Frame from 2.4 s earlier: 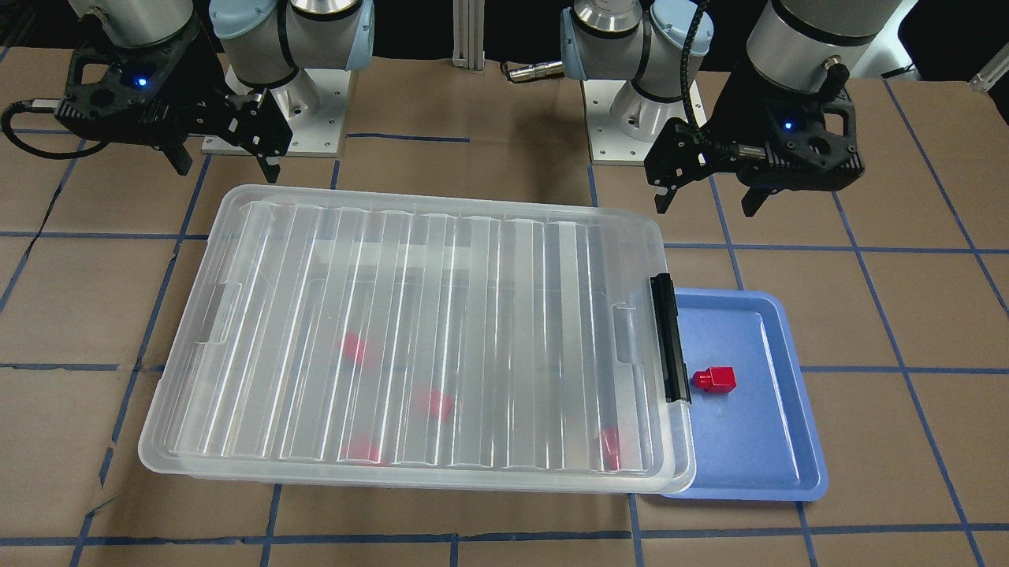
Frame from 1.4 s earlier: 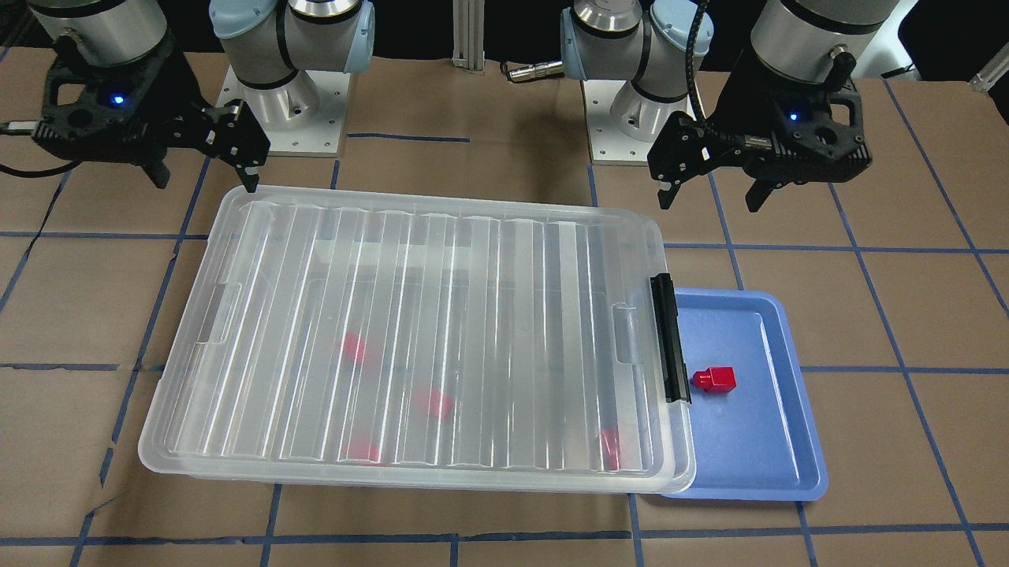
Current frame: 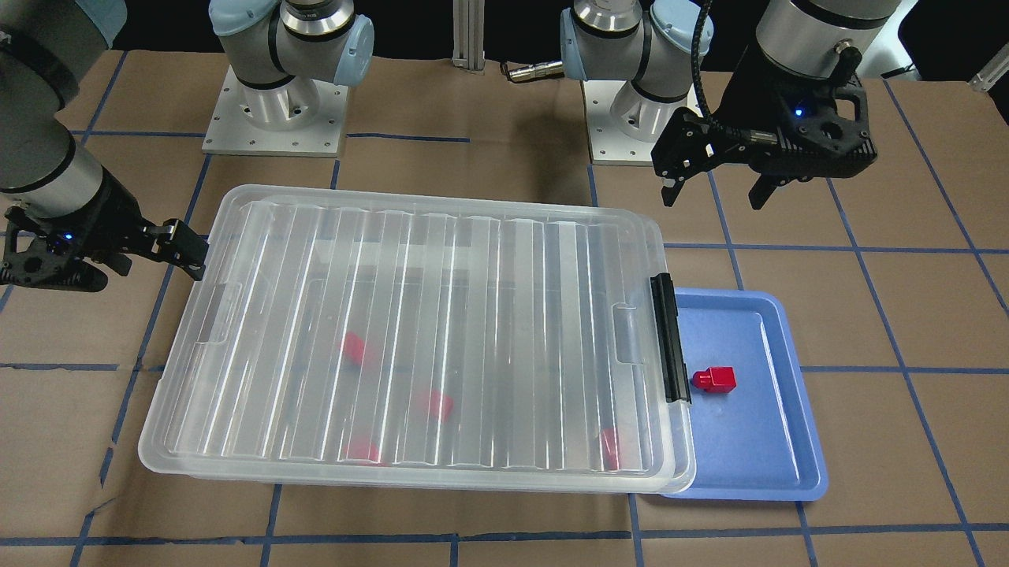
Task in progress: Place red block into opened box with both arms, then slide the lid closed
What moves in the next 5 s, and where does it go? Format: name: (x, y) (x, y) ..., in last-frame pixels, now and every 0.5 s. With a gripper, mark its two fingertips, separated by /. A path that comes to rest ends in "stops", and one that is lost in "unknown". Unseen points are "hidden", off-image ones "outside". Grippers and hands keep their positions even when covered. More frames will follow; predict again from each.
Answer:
clear plastic lid: (421, 334) (421, 334) (415, 334) (395, 332) (374, 331) (342, 329) (302, 326) (282, 325) (266, 324) (252, 323) (252, 323)
robot's left gripper: (748, 204)/(669, 201) (749, 203)/(669, 200) (749, 202)/(670, 199) (748, 202)/(669, 199) (748, 202)/(669, 199) (744, 202)/(664, 195) (750, 226)/(674, 205) (776, 247)/(713, 203) (809, 313)/(765, 253) (813, 354)/(783, 292) (779, 374)/(766, 314)
robot's right gripper: (200, 274)/(132, 269) (214, 278)/(149, 272) (212, 290)/(146, 286) (200, 293)/(131, 292) (176, 293)/(103, 293) (131, 289)/(58, 286) (95, 283)/(23, 277) (72, 277)/(0, 270) (54, 271)/outside (43, 268)/outside (27, 263)/outside

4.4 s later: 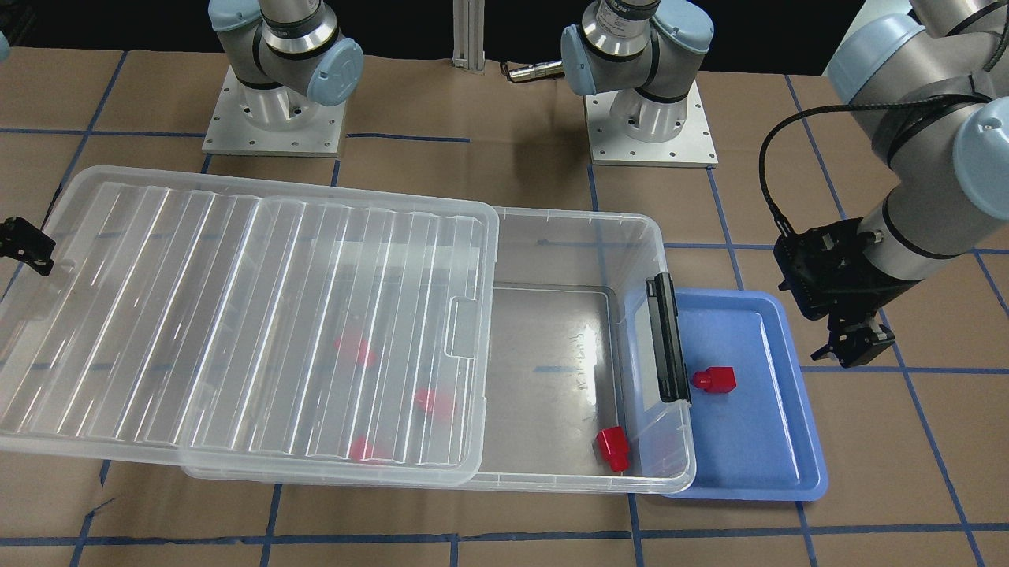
red block: (714, 380) (714, 380) (714, 380) (714, 380) (714, 380) (714, 380) (722, 369) (727, 344) (695, 297) (661, 262) (612, 298)
robot's left gripper: (816, 352)/(785, 289) (785, 369)/(769, 309) (752, 391)/(748, 334) (743, 406)/(733, 349) (728, 401)/(717, 347) (720, 399)/(711, 350) (719, 388)/(715, 368) (746, 351)/(741, 329) (751, 278)/(742, 255) (666, 278)/(658, 255) (610, 311)/(604, 288)
robot's right gripper: (44, 268)/outside (25, 263)/outside (105, 250)/(22, 241) (227, 223)/(146, 213) (295, 204)/(216, 195) stops

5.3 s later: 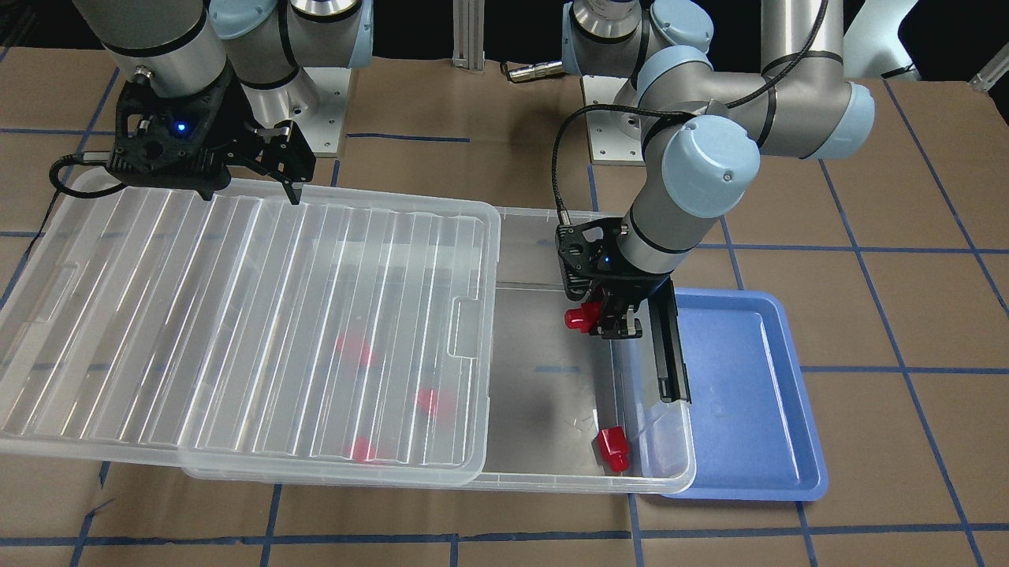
red block: (585, 318) (573, 340) (565, 360) stops
robot's left gripper: (595, 329)/(590, 308) (576, 354)/(573, 333) (572, 368)/(568, 344) (579, 380)/(569, 329) (598, 342)/(584, 283) (630, 286)/(607, 226) (694, 266)/(655, 208) (723, 244)/(649, 211) (711, 222)/(632, 214) (735, 225)/(658, 224) (736, 227)/(659, 225)
robot's right gripper: (294, 198)/(215, 194) (295, 198)/(215, 193) (295, 197)/(215, 193) (295, 197)/(215, 193) (283, 200)/(204, 195) (213, 206)/(128, 196) (80, 207)/outside outside (7, 240)/outside (13, 246)/outside (25, 249)/outside

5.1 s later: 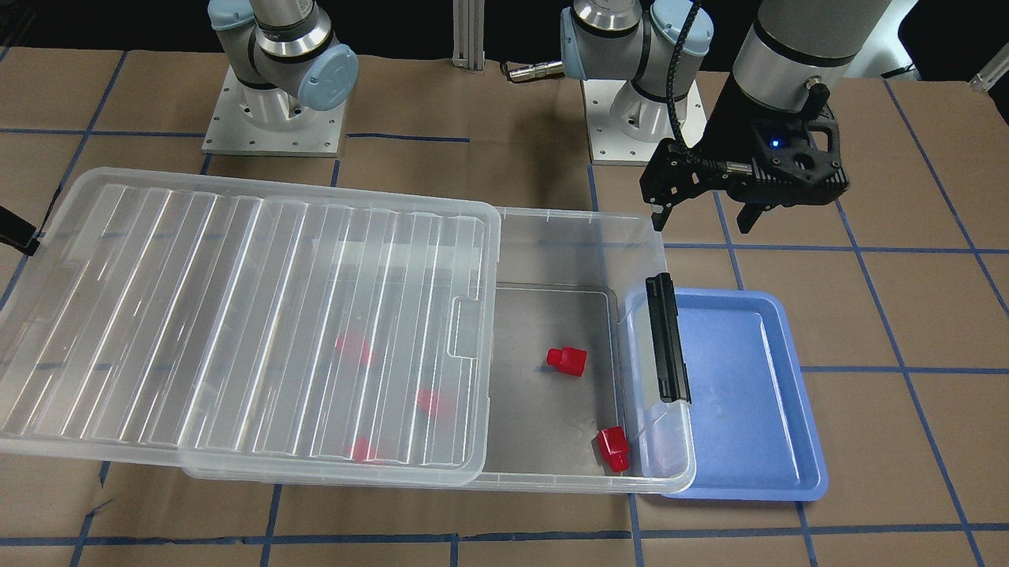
clear plastic lid: (252, 323) (262, 324) (272, 326) (288, 327) (307, 328) (326, 329) (349, 329) (372, 330) (388, 331) (402, 332) (409, 333)
robot's right gripper: (31, 249)/outside (45, 249)/outside (61, 255)/(3, 243) (72, 259)/(14, 246) (87, 260)/(29, 247) (106, 262)/(49, 251) (128, 261)/(71, 248) (151, 260)/(94, 247) (161, 260)/(104, 247) (178, 262)/(121, 248) (187, 264)/(131, 250)

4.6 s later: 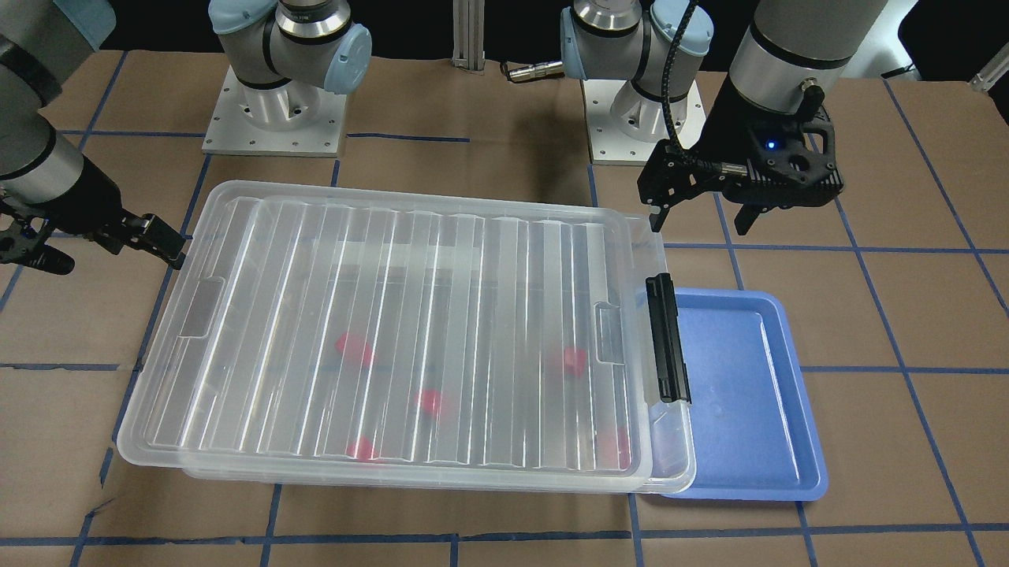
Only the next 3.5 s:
robot's right gripper: (180, 263)/(123, 249) (190, 264)/(134, 251) (185, 265)/(126, 251) (171, 239)/(102, 227) (257, 201)/(179, 187) (298, 184)/(219, 172) (290, 184)/(209, 174) (274, 186)/(192, 173)

